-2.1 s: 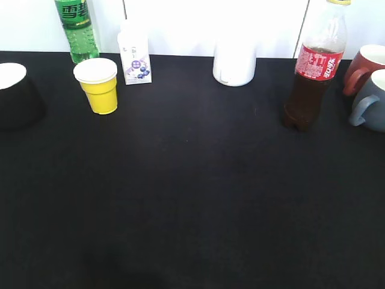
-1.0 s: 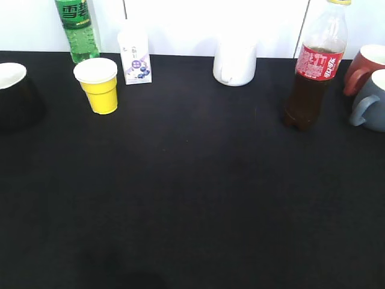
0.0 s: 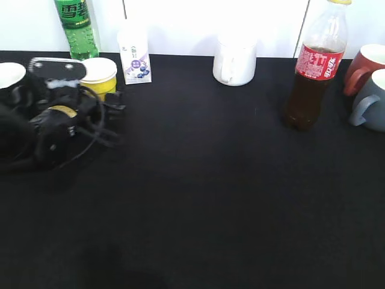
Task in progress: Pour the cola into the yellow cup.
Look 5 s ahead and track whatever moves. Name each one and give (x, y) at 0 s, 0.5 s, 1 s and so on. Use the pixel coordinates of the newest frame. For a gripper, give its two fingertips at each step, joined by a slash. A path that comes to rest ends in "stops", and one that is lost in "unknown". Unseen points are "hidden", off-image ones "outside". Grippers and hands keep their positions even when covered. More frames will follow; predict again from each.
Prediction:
yellow paper cup: (98, 85) (106, 75) (136, 73) (162, 95) (157, 102) (156, 106) (156, 110) (156, 108) (177, 105) (205, 99) (211, 101)
cola bottle with red label: (316, 67) (316, 67) (316, 67) (316, 67) (316, 67) (316, 67) (316, 67) (316, 67) (314, 64) (312, 59) (315, 54)
robot's left gripper: (85, 99)/(118, 100) (96, 96)/(117, 96) (121, 102)/(143, 108) (184, 115)/(199, 133) (167, 113)/(183, 129) (167, 113)/(182, 129) (163, 121)/(178, 137) (165, 119)/(180, 135) (166, 117)/(181, 133) (210, 108)/(227, 124) (210, 115)/(227, 131)
robot's right gripper: outside outside outside outside outside (333, 76)/(373, 72) (304, 94)/(343, 94) (290, 85)/(324, 87) (296, 85)/(317, 85) (298, 68)/(322, 51) (313, 58)/(334, 34)

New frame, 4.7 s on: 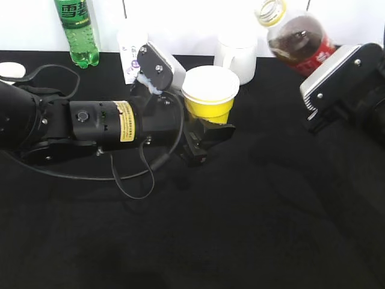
yellow paper cup: (210, 101) (211, 101) (216, 112) (215, 113) (215, 114) (198, 99) (169, 86) (112, 82) (109, 90) stops
cola bottle with red label: (315, 58) (314, 51) (313, 55) (313, 56) (313, 57) (320, 46) (326, 38) (326, 39) (322, 44) (305, 66) (300, 70)
robot's left gripper: (210, 114)/(227, 130) (212, 114)/(229, 130) (216, 124)/(231, 143) (216, 124)/(231, 143) (214, 125)/(229, 144) (218, 123)/(233, 142) (170, 100)/(185, 111) (116, 94)/(133, 100) (108, 99)/(132, 108) (76, 112)/(104, 120) (52, 82)/(83, 93)
robot's right gripper: (306, 68)/(328, 47) (317, 58)/(335, 34) (324, 57)/(337, 31) (326, 56)/(336, 31) (329, 54)/(339, 29) (297, 63)/(321, 44) (297, 57)/(321, 51) (297, 56)/(322, 49) (297, 56)/(322, 50) (290, 87)/(312, 84) (274, 108)/(306, 108)

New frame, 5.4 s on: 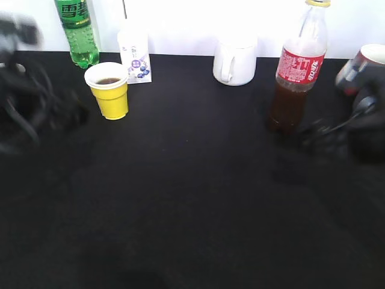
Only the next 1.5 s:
robot's left gripper: (47, 108)/(83, 114) outside outside outside
robot's right gripper: (303, 140)/(340, 140) outside stops

